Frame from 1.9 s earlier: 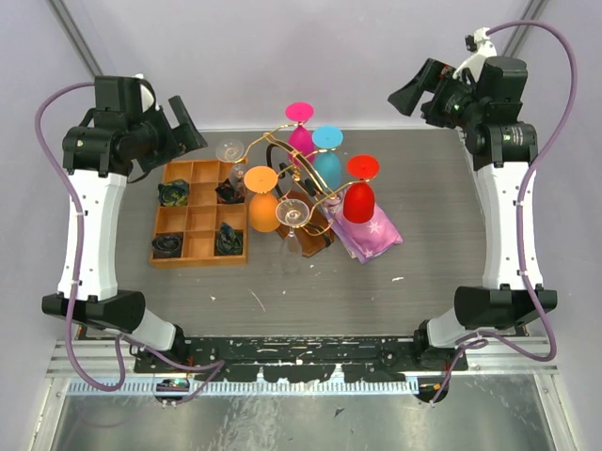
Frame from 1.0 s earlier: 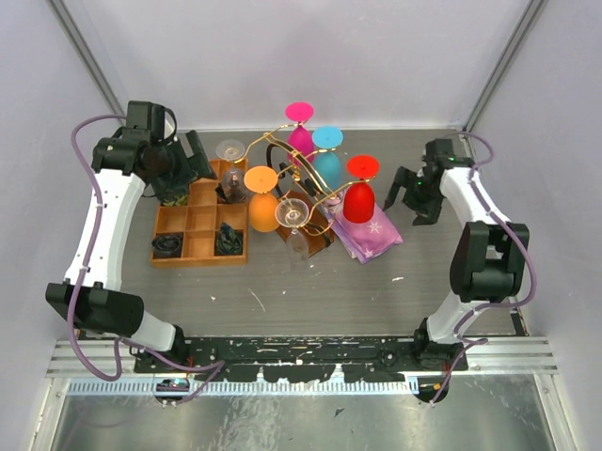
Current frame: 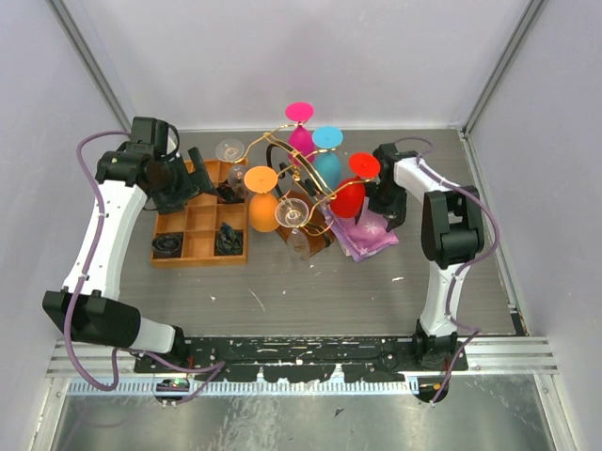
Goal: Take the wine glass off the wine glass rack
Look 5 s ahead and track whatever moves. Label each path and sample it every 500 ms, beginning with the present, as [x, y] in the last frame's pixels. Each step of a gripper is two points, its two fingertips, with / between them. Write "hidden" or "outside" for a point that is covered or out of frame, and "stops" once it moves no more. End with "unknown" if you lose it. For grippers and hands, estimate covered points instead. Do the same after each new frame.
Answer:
folded pink cloth: [359, 226] [397, 221] [436, 222] [440, 221] stops
wooden compartment tray: [201, 213] [201, 213] [201, 213] [201, 213] [201, 213] [193, 213] [190, 213] [190, 213] [188, 206] [175, 180] [174, 180]
robot's left gripper: [185, 207]/[215, 192] [182, 208]/[213, 194] [171, 219]/[202, 203] [168, 230]/[196, 215] [164, 235]/[192, 224] [152, 238]/[178, 223] [164, 249]/[193, 232] [176, 266]/[205, 251] [176, 257]/[203, 242] [147, 221]/[171, 203] [177, 226]/[202, 210]
robot's right gripper: [359, 223]/[388, 230] [405, 224]/[434, 235] [405, 199]/[434, 212] [419, 216]/[446, 230] [413, 208]/[441, 223] [412, 204]/[440, 218] [399, 202]/[429, 213] [400, 201]/[430, 212] [399, 202]/[429, 212] [400, 193]/[430, 205] [402, 190]/[432, 201]

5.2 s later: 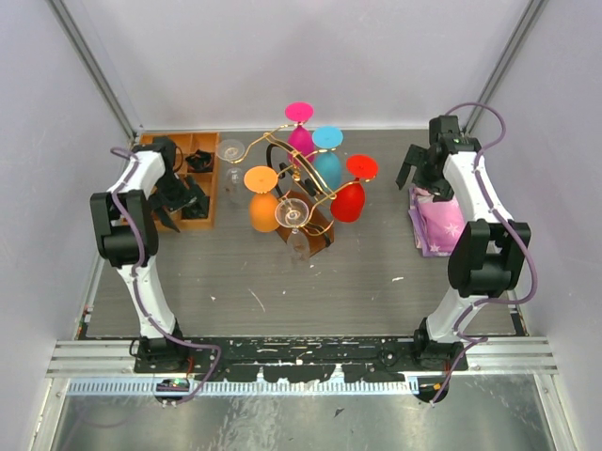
blue wine glass: [327, 161] [327, 161] [327, 161] [327, 161] [327, 161] [328, 160] [331, 157] [333, 155] [339, 155] [344, 156] [337, 156]
wooden compartment tray: [174, 179] [164, 174] stops
robot's left gripper: [179, 230]/[204, 214] [156, 230]/[179, 212] [161, 208]/[184, 188] [173, 198]/[199, 177] [176, 206]/[203, 184] [177, 209]/[204, 188] [177, 210]/[205, 189] stops
robot's right gripper: [402, 189]/[433, 200] [404, 171]/[436, 183] [385, 131]/[414, 140] [330, 131]/[356, 129] [335, 132]/[347, 134] [335, 136]/[342, 137] [336, 132]/[337, 133] [334, 131]/[334, 131] [347, 134]/[347, 134] [353, 134]/[353, 134] [340, 138]/[340, 138]

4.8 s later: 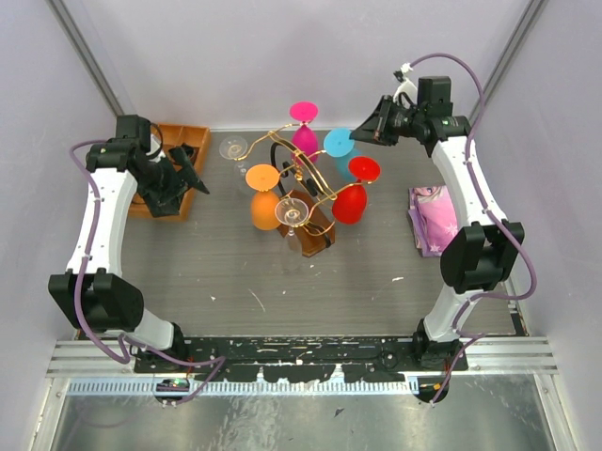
blue wine glass: [344, 157] [329, 155] [333, 139] [388, 118] [420, 126] [458, 138] [476, 145] [471, 148] [475, 152] [437, 138] [432, 135]
robot's left gripper: [179, 212]/[206, 192] [179, 213]/[206, 193] [179, 214]/[206, 195] [179, 215]/[206, 195] [179, 216]/[207, 197] [181, 221]/[209, 202] [186, 223]/[213, 204] [189, 225]/[216, 206] [192, 230]/[217, 211] stops
robot's right gripper: [351, 137]/[351, 137] [333, 134]/[334, 134] [339, 116]/[339, 116] [384, 100]/[384, 100] [410, 110]/[410, 110] [421, 134]/[421, 134] [439, 144]/[439, 143] [436, 155]/[436, 155] [426, 161]/[438, 153] [418, 160]/[427, 155] [419, 159]/[429, 154]

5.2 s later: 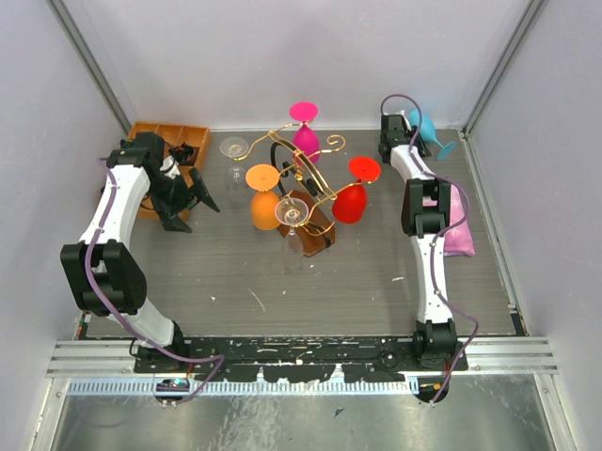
blue wine glass: [430, 133] [431, 134] [433, 130] [439, 123] [440, 123] [437, 123] [433, 122] [432, 122] [433, 124] [436, 127] [438, 126]
robot's right gripper: [419, 159]/[428, 155] [420, 151]/[433, 147] [436, 144]/[449, 142] [445, 142]/[446, 142] [436, 144]/[436, 144] [426, 144]/[428, 145] [423, 144]/[428, 145] [425, 146]/[426, 146] [418, 150]/[433, 151] [416, 159]/[435, 161] [413, 160]/[436, 163]

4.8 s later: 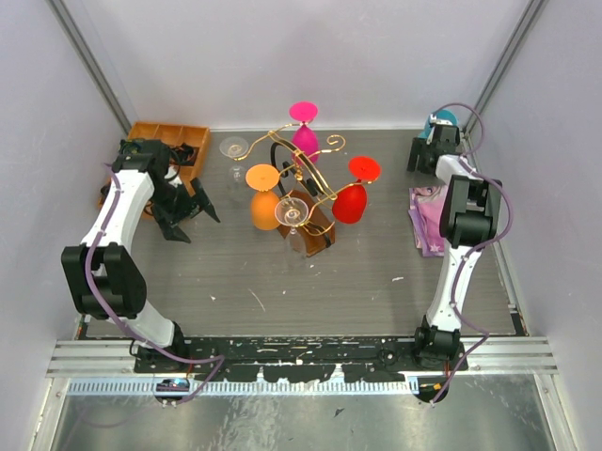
red wine glass: [355, 193] [355, 193] [355, 193] [355, 193] [355, 193] [355, 193] [365, 188] [367, 182] [372, 176] [367, 175] [361, 167]
robot's right gripper: [412, 167]/[434, 170] [418, 141]/[441, 143] [423, 121]/[448, 124] [392, 127]/[407, 134] [373, 157]/[382, 165] [366, 157]/[373, 163] [366, 157]/[370, 160] [358, 167]/[361, 168] [367, 159]/[368, 160] [372, 161]/[372, 161] [357, 150]/[358, 150]

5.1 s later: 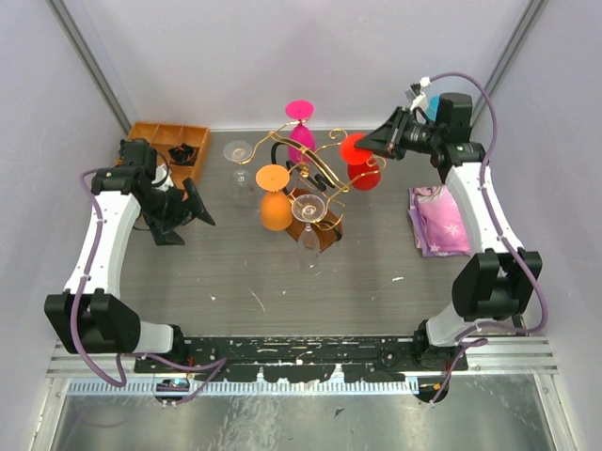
blue wine glass: [435, 120] [435, 120] [437, 120] [437, 121] [442, 120] [450, 119] stops
red wine glass: [360, 163] [392, 121] [394, 100] [421, 89] [422, 101] [420, 108] [414, 117] [409, 121] [400, 124] stops
robot's right gripper: [357, 144]/[358, 144] [384, 111]/[385, 111] [367, 100]/[368, 100] [387, 99]/[387, 98] [392, 117]/[393, 116] [393, 121]/[394, 120] [388, 134]/[389, 134] [384, 146]/[387, 143] [375, 147]/[386, 133] [367, 152]/[379, 138] [366, 169]/[380, 154]

